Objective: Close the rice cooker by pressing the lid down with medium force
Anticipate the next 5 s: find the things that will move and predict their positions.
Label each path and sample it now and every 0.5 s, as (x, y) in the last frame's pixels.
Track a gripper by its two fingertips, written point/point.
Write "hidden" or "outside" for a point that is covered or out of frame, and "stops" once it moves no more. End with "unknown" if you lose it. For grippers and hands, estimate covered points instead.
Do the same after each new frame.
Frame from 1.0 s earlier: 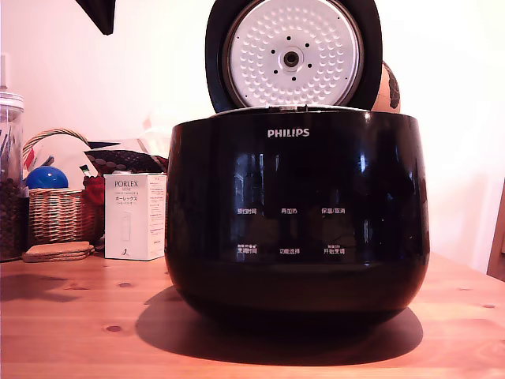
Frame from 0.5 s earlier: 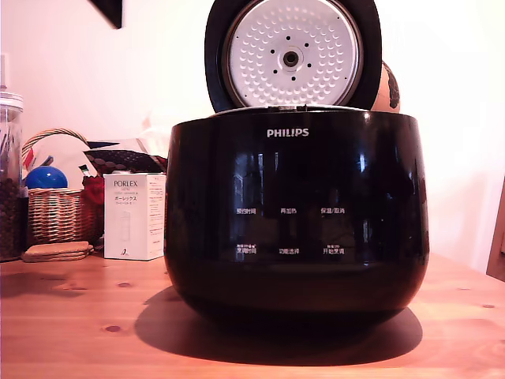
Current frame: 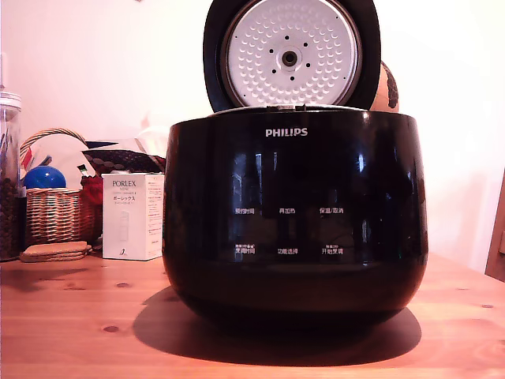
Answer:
black rice cooker lid: (292, 51) (291, 51) (290, 50) (290, 48) (290, 47) (290, 46) (293, 64) (294, 66) (294, 57) (294, 46) (293, 44)
black robot gripper: outside outside (229, 2)/(232, 0) (242, 6)/(245, 3) (252, 7)/(256, 4) (251, 16)/(255, 13) (244, 53)/(248, 50) (251, 55)/(256, 52) (254, 45)/(259, 42) (261, 25)/(266, 22) (246, 6)/(252, 3)

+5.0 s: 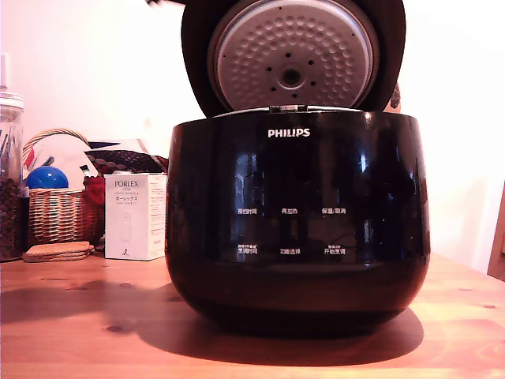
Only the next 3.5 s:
black rice cooker lid: (293, 44) (295, 72) (296, 81) (296, 85) (296, 87) stops
black robot gripper: (246, 6)/(252, 3) (244, 53)/(250, 51) (241, 69)/(247, 67) (256, 68)/(262, 66) (261, 68)/(267, 66) outside outside outside

